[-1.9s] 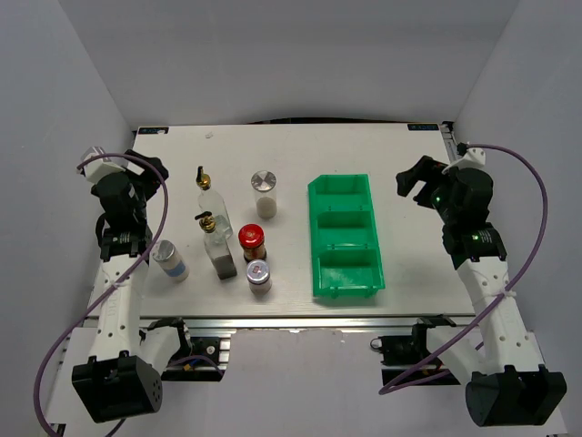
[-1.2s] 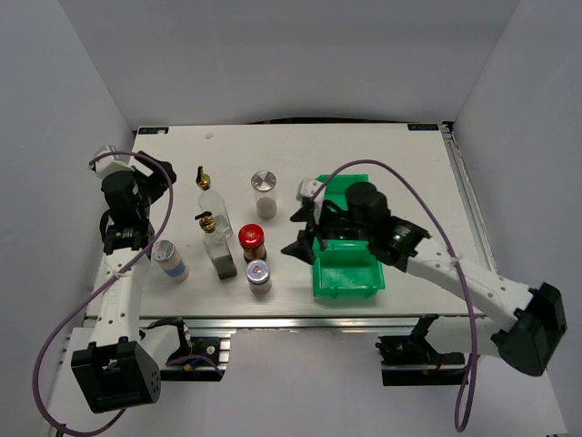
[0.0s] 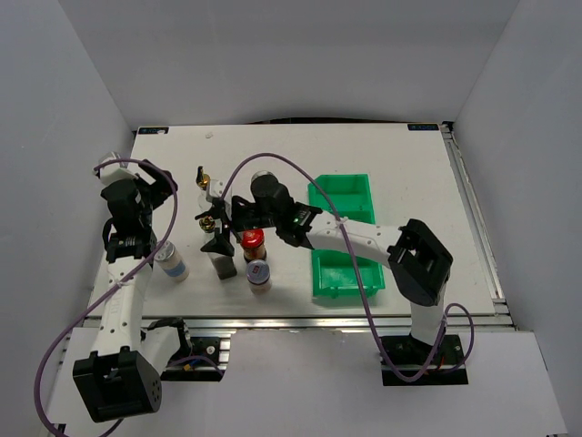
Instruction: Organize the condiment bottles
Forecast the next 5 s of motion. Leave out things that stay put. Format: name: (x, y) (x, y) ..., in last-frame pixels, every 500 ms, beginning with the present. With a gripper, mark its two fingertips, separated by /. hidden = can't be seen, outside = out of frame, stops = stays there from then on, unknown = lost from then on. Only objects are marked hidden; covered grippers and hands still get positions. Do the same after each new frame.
glass pourer bottle with dark contents: (217, 249) (217, 249) (215, 252) (220, 234) (281, 183) (352, 158) (353, 165) (354, 170) (355, 166) (357, 169) (356, 175)
robot's left gripper: (142, 189)/(167, 172) (142, 189)/(167, 172) (141, 190)/(166, 173) (136, 192)/(162, 174) (137, 192)/(162, 174) (140, 194)/(165, 176) (140, 197)/(164, 179) (138, 198)/(163, 179) stops
robot's right gripper: (200, 248)/(202, 220) (197, 240)/(198, 228) (196, 239)/(197, 228) (186, 221)/(186, 209) (261, 149)/(267, 137) (347, 124)/(358, 118) (347, 128)/(358, 125) (357, 135)/(368, 135) (360, 131)/(371, 132) (365, 138)/(376, 140) (361, 143)/(372, 145)

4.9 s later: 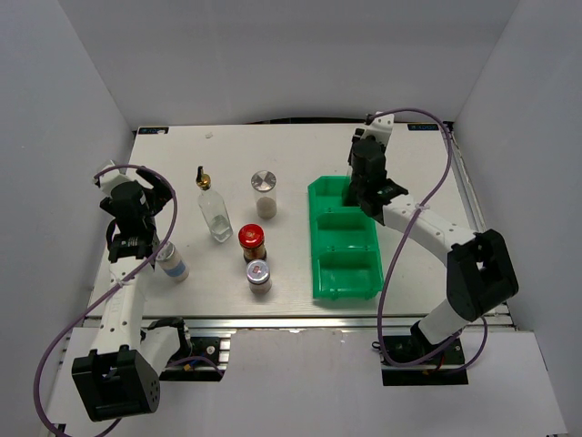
clear glass pourer bottle: (214, 209) (214, 209) (214, 209) (214, 209) (214, 209) (214, 209) (214, 209) (213, 209) (212, 201) (218, 148) (268, 120)
robot's left gripper: (138, 201)/(162, 182) (138, 201)/(162, 182) (138, 201)/(162, 182) (127, 183)/(152, 162) (168, 152)/(196, 145) (186, 174)/(217, 168) (196, 181)/(223, 177) (202, 179)/(215, 178) (198, 174)/(211, 171) (198, 118)/(212, 115) (254, 72)/(269, 71)
robot's right gripper: (362, 142)/(373, 143) (356, 140)/(373, 143) (347, 139)/(376, 144) (344, 125)/(376, 126) (380, 119)/(418, 122) (378, 135)/(415, 137) (384, 137)/(421, 141) (387, 138)/(424, 142) (409, 166)/(445, 176) (426, 189)/(456, 205) (429, 196)/(458, 212)

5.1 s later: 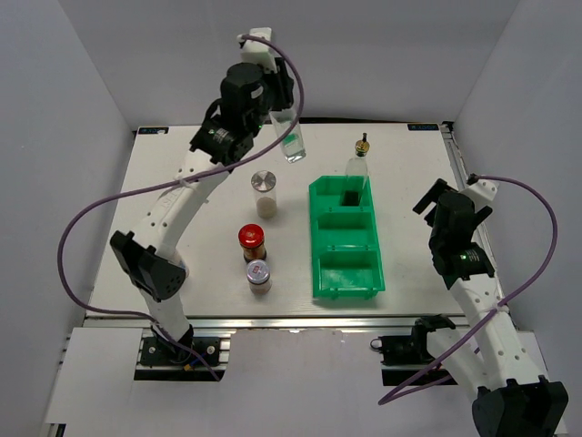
clear glass pourer bottle: (286, 124) (305, 158) (316, 162) (323, 167) (327, 174) stops
robot's left gripper: (276, 79)/(291, 79) (301, 115)/(315, 115) (313, 123)/(327, 123) (321, 130)/(334, 130) (327, 138)/(339, 139) (329, 144)/(349, 147) (327, 139)/(352, 143) (325, 129)/(354, 134) (291, 107)/(326, 107) (173, 183)/(198, 166) (163, 194)/(188, 174)
robot's right gripper: (429, 197)/(458, 213) (428, 198)/(456, 215) (426, 200)/(455, 215) (427, 201)/(456, 216) (428, 201)/(456, 217) (427, 201)/(456, 217) (427, 201)/(455, 216) (420, 199)/(449, 211) (378, 204)/(406, 202) (292, 238)/(311, 217) (248, 193)/(272, 178)

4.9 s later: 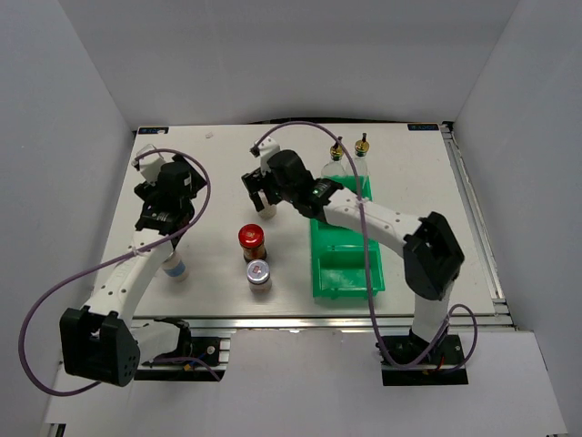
glass shaker with silver lid: (265, 194) (265, 194) (267, 197) (290, 199) (342, 208) (360, 216) (360, 222) stops
robot's left gripper: (165, 193)/(189, 174) (158, 196)/(182, 175) (158, 196)/(182, 176) (159, 197)/(184, 176) (163, 195)/(188, 176) (164, 195)/(189, 175) (165, 194)/(190, 175) (168, 194)/(192, 174) (168, 205)/(191, 184) (147, 242)/(172, 221) (148, 260)/(174, 241)
robot's right gripper: (251, 196)/(274, 180) (249, 184)/(273, 171) (252, 186)/(272, 175) (274, 187)/(296, 174) (339, 202)/(364, 195) (358, 204)/(383, 202) (346, 211)/(375, 207) (351, 197)/(381, 194) (411, 177)/(442, 190) (408, 185)/(438, 197) (405, 185)/(435, 196)

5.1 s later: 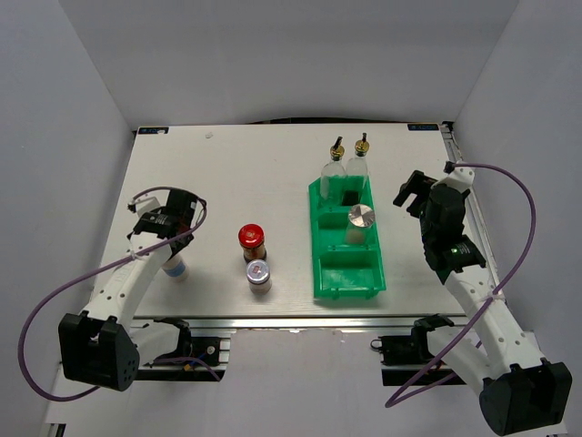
shaker with blue label: (170, 260) (184, 234) (253, 193) (304, 206) (319, 214) (328, 219) (334, 221) stops
robot's left gripper: (151, 259)/(173, 243) (162, 242)/(181, 228) (230, 178)/(251, 171) (290, 192)/(312, 195) (306, 197)/(327, 203) (317, 201)/(338, 208) (322, 202)/(344, 211) (323, 195)/(349, 205) (280, 177)/(312, 182) (189, 190)/(215, 174) (183, 194)/(208, 177)
robot's right gripper: (404, 185)/(433, 195) (400, 184)/(429, 193) (402, 183)/(431, 193) (404, 183)/(433, 193) (405, 183)/(434, 193) (406, 185)/(435, 195) (406, 185)/(435, 195) (406, 185)/(436, 194) (369, 196)/(397, 188) (280, 247)/(295, 220) (247, 253)/(260, 226)

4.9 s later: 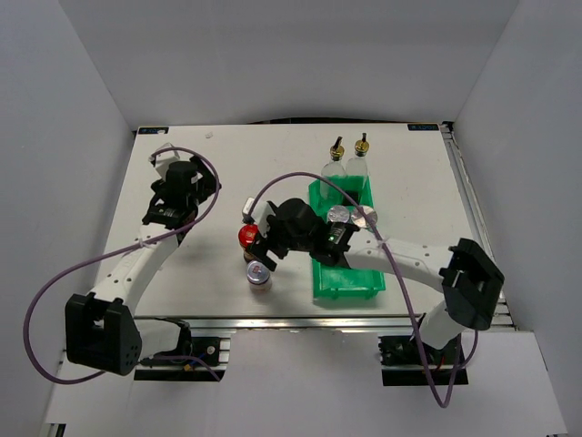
sauce jar with red lid: (253, 243) (253, 243) (255, 244) (267, 240) (289, 228) (335, 248) (360, 260) (363, 265) stops
robot's left gripper: (185, 194)/(210, 178) (177, 195)/(203, 178) (175, 195)/(201, 178) (174, 196)/(199, 179) (174, 197)/(200, 180) (178, 196)/(204, 179) (180, 195)/(206, 179) (182, 195)/(207, 179) (183, 195)/(208, 179) (192, 194)/(217, 179) (234, 211)/(260, 201)
robot's right gripper: (252, 256)/(264, 229) (239, 247)/(253, 223) (239, 245)/(252, 226) (253, 238)/(269, 220) (274, 223)/(295, 207) (332, 245)/(356, 236) (349, 251)/(375, 246) (353, 255)/(378, 251) (349, 251)/(380, 248) (352, 238)/(384, 236) (406, 202)/(437, 216)

